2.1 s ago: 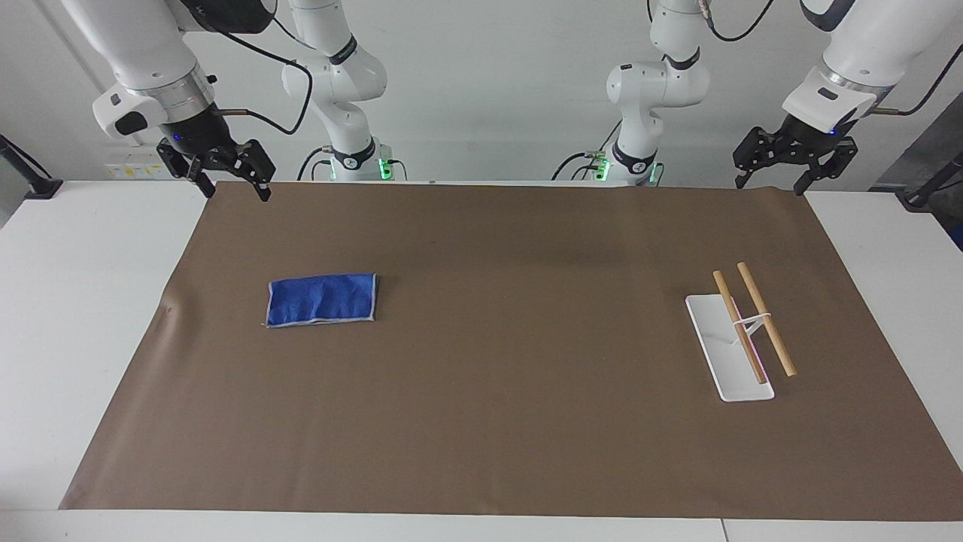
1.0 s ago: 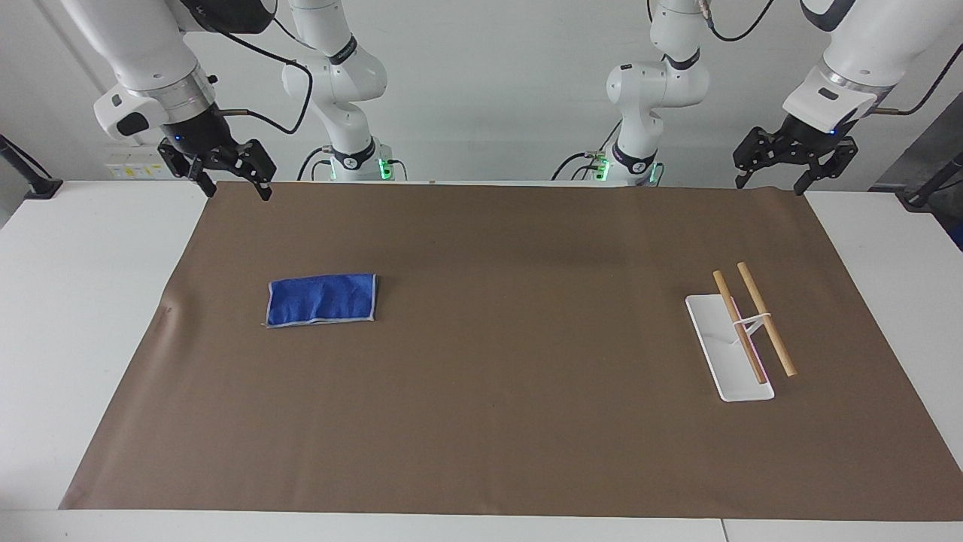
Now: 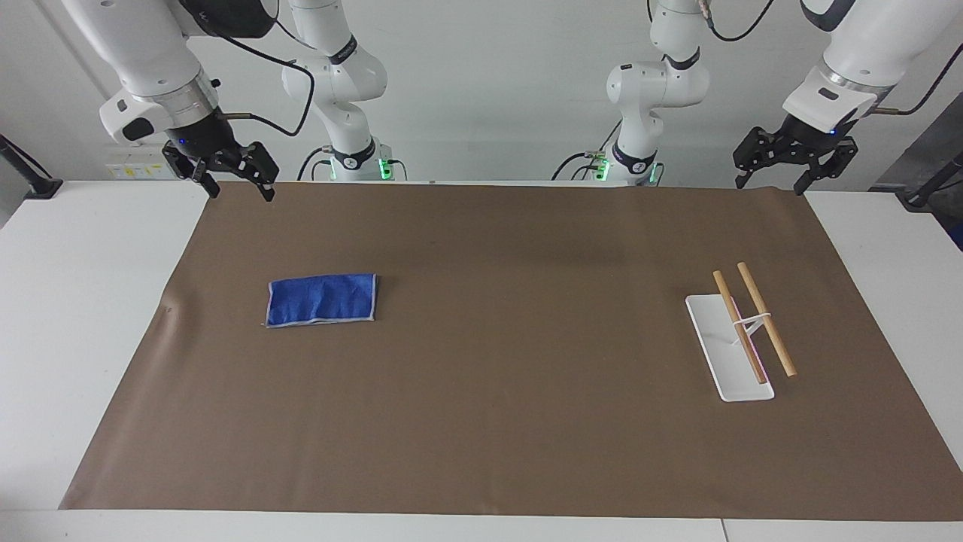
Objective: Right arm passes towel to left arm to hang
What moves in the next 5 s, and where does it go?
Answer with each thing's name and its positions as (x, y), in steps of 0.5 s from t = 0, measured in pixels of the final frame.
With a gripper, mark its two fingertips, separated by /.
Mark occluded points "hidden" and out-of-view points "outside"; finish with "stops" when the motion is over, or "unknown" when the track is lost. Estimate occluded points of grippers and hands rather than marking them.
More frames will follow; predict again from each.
robot's right gripper: (217, 193)/(268, 197) (221, 205)/(272, 208) (264, 258)/(311, 259) (293, 279)/(335, 279) (297, 284)/(335, 283) (298, 292)/(336, 291) (297, 293)/(335, 292) (300, 294)/(339, 293) (301, 296)/(339, 294) (312, 300)/(329, 299) (317, 300)/(319, 299)

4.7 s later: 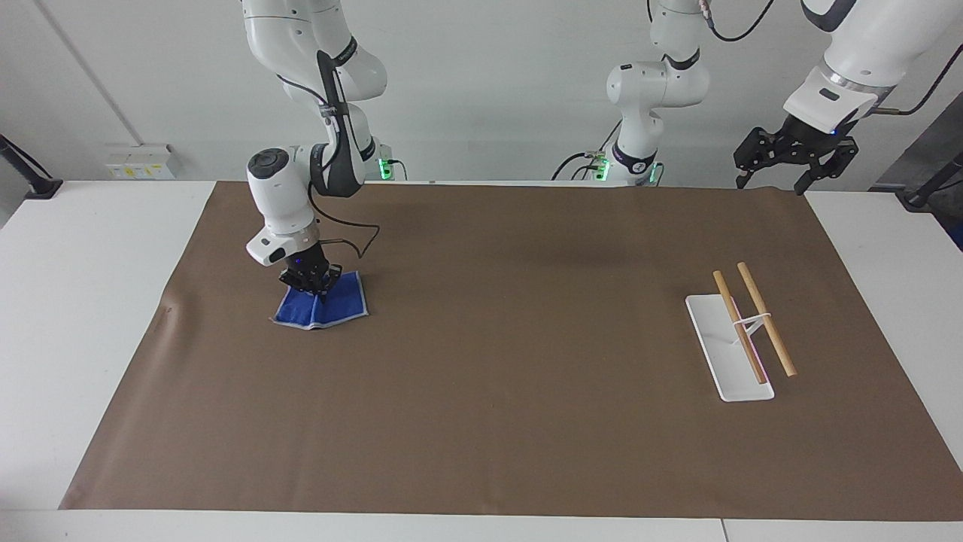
blue towel: (322, 301) (328, 307) (359, 290) (395, 272) (445, 251) (488, 244) (505, 253) stops
robot's left gripper: (743, 185)/(798, 190) (748, 186)/(803, 191) (733, 186)/(786, 192) (714, 194)/(761, 201) (674, 212)/(712, 216) (611, 222)/(641, 220) (562, 221)/(580, 214) (530, 227)/(538, 212) (529, 230)/(532, 217) (523, 240)/(524, 235) (525, 239)/(525, 238)
robot's right gripper: (318, 300)/(323, 300) (317, 295)/(319, 295) (338, 278)/(340, 278) (387, 261)/(388, 260) (432, 241)/(433, 240) (476, 238)/(477, 237) (494, 246)/(495, 245) (502, 241)/(502, 241) stops

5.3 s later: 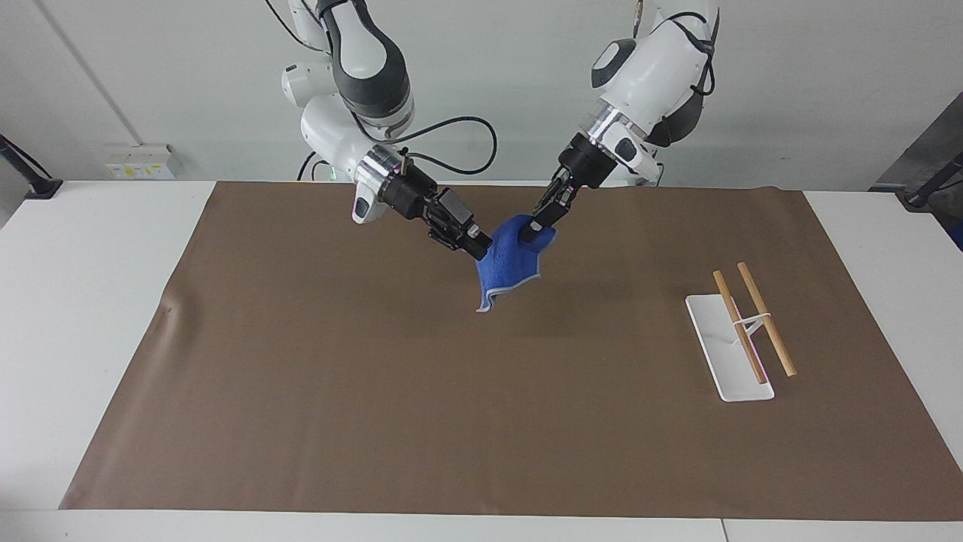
blue towel: (510, 259) (521, 259) (522, 259) (522, 259) (523, 259) (544, 274) (617, 305) (671, 327) (718, 338) (757, 342) (760, 340)
robot's left gripper: (525, 238)/(525, 238) (528, 240)/(528, 240) (529, 241)/(529, 240) (529, 241)/(529, 240) (531, 241)/(531, 241) (552, 255)/(552, 255) (631, 290)/(631, 290) (685, 310)/(685, 309) (743, 324)/(743, 324) (777, 326)/(776, 325) (788, 324)/(787, 324)
robot's right gripper: (485, 255)/(490, 247) (444, 279)/(470, 258) (384, 306)/(422, 289) (341, 313)/(387, 297) (309, 300)/(359, 290) (248, 259)/(302, 255) (199, 204)/(254, 205) (201, 190)/(255, 194) (203, 189)/(257, 193) (194, 187)/(246, 193) (190, 185)/(243, 190)

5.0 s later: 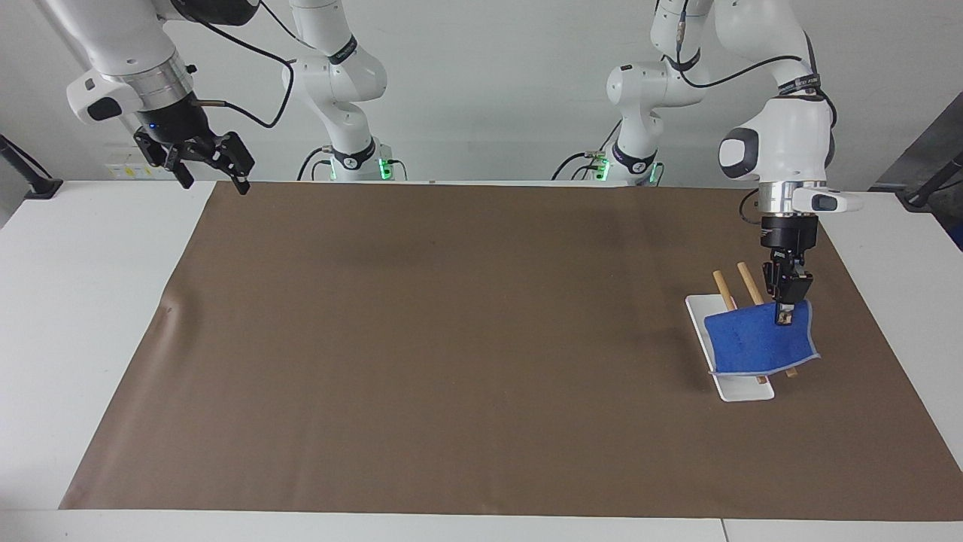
blue towel: (760, 340) (775, 338) (775, 338) (771, 335) (771, 322) (773, 317) (768, 324) (750, 329) stops
robot's left gripper: (787, 324)/(787, 324) (811, 321)/(810, 321) (821, 319)/(820, 319) (806, 318)/(805, 318) (813, 298)/(813, 297) (815, 292)/(814, 291) (809, 304)/(809, 304) (826, 315)/(814, 300) (838, 318)/(818, 293) (775, 308)/(773, 284) (751, 282)/(779, 266)

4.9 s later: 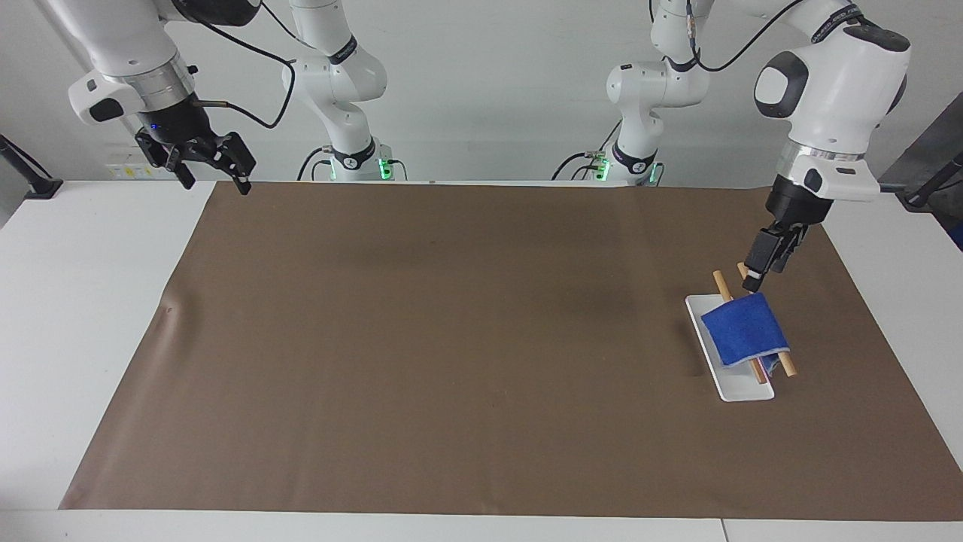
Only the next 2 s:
robot's left gripper: (753, 287)/(776, 270) (743, 251)/(791, 244) (735, 217)/(791, 217) (727, 203)/(782, 205) (729, 203)/(786, 206)

